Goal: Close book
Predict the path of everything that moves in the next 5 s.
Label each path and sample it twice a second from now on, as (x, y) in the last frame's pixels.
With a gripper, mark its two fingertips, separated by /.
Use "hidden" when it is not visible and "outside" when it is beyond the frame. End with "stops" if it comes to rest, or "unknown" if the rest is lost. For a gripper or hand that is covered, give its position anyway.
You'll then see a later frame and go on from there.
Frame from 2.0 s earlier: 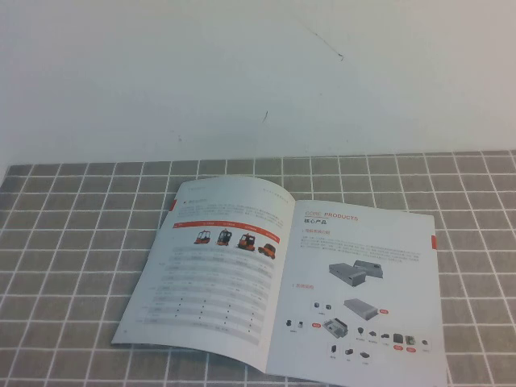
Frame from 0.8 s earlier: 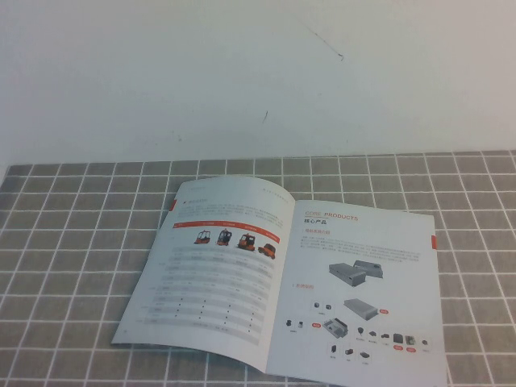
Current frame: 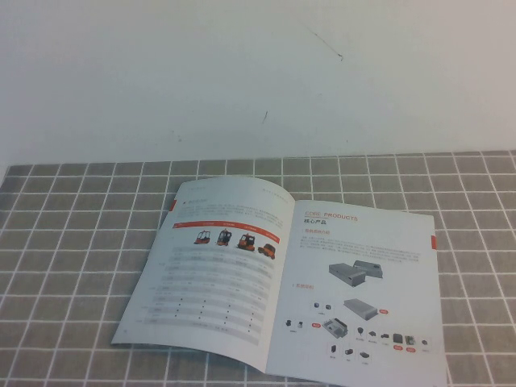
left gripper: outside outside outside outside outside outside (32, 320)/(37, 335) (102, 277)/(103, 291) (142, 249)/(141, 262) (152, 235)/(150, 246) (155, 240)/(154, 250)
right gripper: outside outside outside outside outside outside outside (485, 286)/(489, 300) (439, 308)/(444, 322) (406, 326)/(412, 338) (405, 325)/(411, 337)

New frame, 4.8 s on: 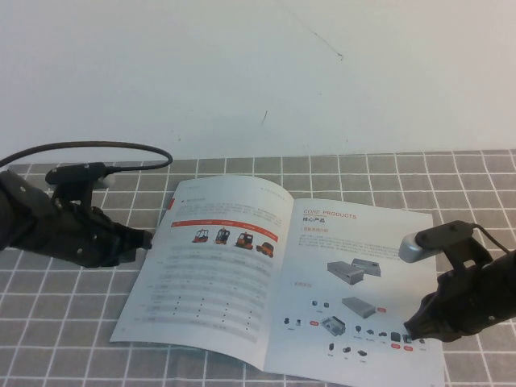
white product brochure book: (281, 281) (282, 280) (311, 275) (336, 282) (356, 288) (357, 293) stops
left gripper: (152, 235)/(151, 246) (160, 246)/(158, 257) (194, 255)/(193, 265) (242, 240)/(241, 250) (260, 218)/(258, 233) (149, 213)/(143, 243) (28, 358)/(31, 369) outside outside outside outside
right gripper: (405, 325)/(411, 337) (405, 325)/(411, 337) (405, 325)/(411, 337) (420, 298)/(423, 315) (431, 276)/(432, 298) outside outside outside outside outside outside

